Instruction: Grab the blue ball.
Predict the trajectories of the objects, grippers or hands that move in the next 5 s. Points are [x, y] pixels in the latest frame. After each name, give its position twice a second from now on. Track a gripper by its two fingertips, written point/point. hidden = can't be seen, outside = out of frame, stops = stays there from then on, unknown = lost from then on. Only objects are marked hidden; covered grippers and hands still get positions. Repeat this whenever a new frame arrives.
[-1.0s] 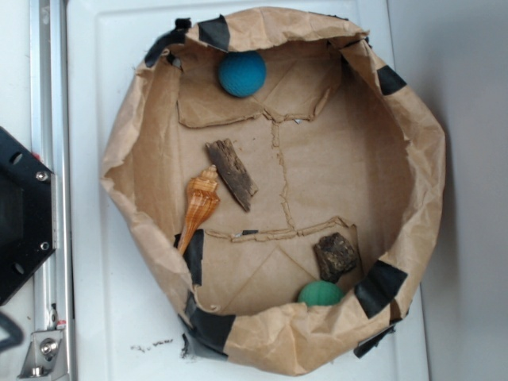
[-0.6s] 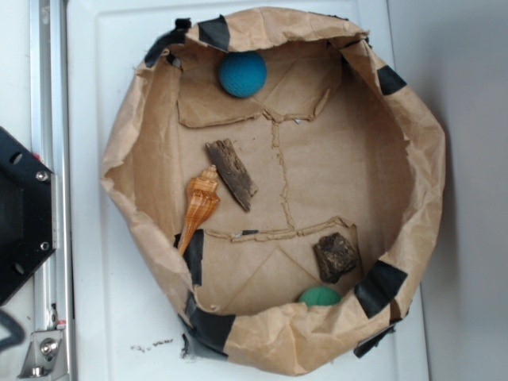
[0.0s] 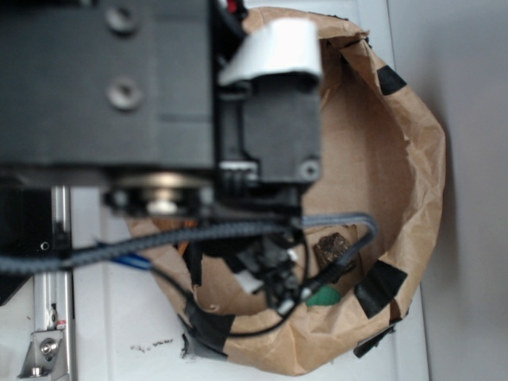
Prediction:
black robot gripper: [194, 218]/[254, 187] [249, 175]/[300, 142] [244, 176]/[293, 137] [237, 130]/[285, 91] [234, 87]/[282, 52] [218, 95]/[265, 56] [219, 93]/[265, 55] [224, 89]/[264, 54] [226, 86]/[262, 54] [228, 85]/[263, 53] [234, 82]/[270, 50]

